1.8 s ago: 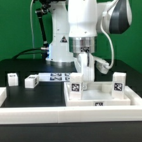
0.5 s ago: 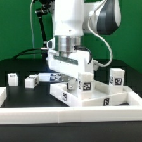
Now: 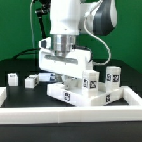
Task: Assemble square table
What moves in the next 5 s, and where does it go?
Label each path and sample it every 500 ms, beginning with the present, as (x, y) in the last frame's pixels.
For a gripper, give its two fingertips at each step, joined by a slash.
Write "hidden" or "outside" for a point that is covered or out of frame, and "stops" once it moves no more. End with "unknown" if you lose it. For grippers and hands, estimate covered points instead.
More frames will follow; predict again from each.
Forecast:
white square tabletop: (85, 92) (87, 91) (92, 89) (86, 86) (80, 85) (76, 85) (77, 88) (85, 90) (96, 92) (96, 92) (99, 96)
white tagged table leg: (90, 84) (105, 83) (112, 80) (111, 76) (106, 73) (98, 72) (92, 72) (97, 72) (108, 74) (108, 74) (110, 76)
white tagged table leg: (113, 79) (112, 75) (105, 72) (91, 69) (80, 68) (68, 69) (59, 71) (62, 73) (74, 74) (73, 74) (75, 76)
gripper: (62, 88)/(63, 89) (63, 89)/(64, 89) (64, 89)/(66, 89) (64, 90)/(66, 90) (66, 90)/(68, 90) (72, 90)/(72, 90) (89, 95)/(89, 95) (90, 96)/(89, 95) (103, 100)/(103, 99) (103, 100)/(102, 99) (107, 104)/(106, 104)

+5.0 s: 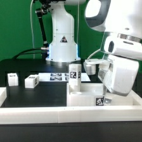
gripper: (107, 104)/(106, 104) (107, 105)/(106, 104) (103, 105)/(100, 98) (97, 96)/(94, 87) (80, 75)/(81, 69) (74, 75)/(77, 69) (42, 75)/(56, 72) (40, 74)/(60, 74) (22, 73)/(46, 74) (23, 76)/(47, 78) (13, 76)/(35, 77)

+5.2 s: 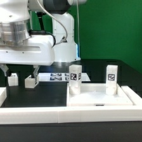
white tagged table leg: (32, 81) (32, 81) (32, 81) (32, 81) (32, 81) (32, 81) (32, 81) (32, 81) (32, 81) (33, 78) (33, 74)
gripper: (10, 76)/(31, 78) (10, 77)/(32, 78) (16, 77)/(35, 78) (18, 77)/(37, 78) (21, 78)/(40, 79) (19, 80)/(37, 81) (19, 82)/(37, 83) (24, 83)/(38, 83) (27, 83)/(35, 83) (29, 76)/(38, 76) (31, 70)/(40, 70)

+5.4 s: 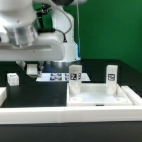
white tagged table leg: (34, 71) (32, 69) (35, 71) (47, 70) (60, 69) (93, 68) (108, 68) (118, 69) (119, 71) (120, 72) (122, 74)
gripper: (28, 71)/(37, 70) (27, 65)/(38, 65) (22, 66)/(33, 67) (48, 62)/(60, 63) (54, 62)/(65, 62) (86, 61)/(98, 61) (95, 61)/(107, 61) (113, 60)/(126, 59) (120, 61)/(132, 61) (116, 64)/(128, 63) (116, 65)/(128, 65)

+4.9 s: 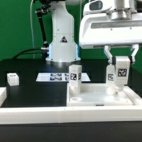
white tagged table leg: (122, 73) (122, 75) (122, 77) (122, 80) (122, 82) (123, 84) (122, 87) stops
gripper: (116, 64)/(128, 64) (118, 67)/(130, 67) (117, 68)/(129, 67) (117, 70)/(129, 70) (117, 71)/(129, 71) (118, 74)/(130, 74) (117, 78)/(129, 77) (118, 78)/(130, 78) (112, 78)/(135, 78) (111, 78)/(136, 78) (108, 74)/(134, 74)

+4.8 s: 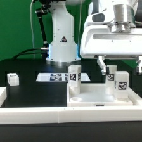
white tagged table leg: (121, 87) (121, 87) (121, 87) (121, 87) (121, 87) (119, 87) (119, 87) (118, 88) (117, 88) stops
gripper: (110, 74)/(135, 75) (106, 76)/(132, 76) (108, 77)/(134, 77) (108, 79)/(134, 78) (112, 79)/(129, 78) (114, 79)/(126, 79) (114, 78)/(125, 79) (112, 78)/(119, 80) (111, 78)/(118, 81) (109, 78)/(130, 81) (106, 80)/(132, 81)

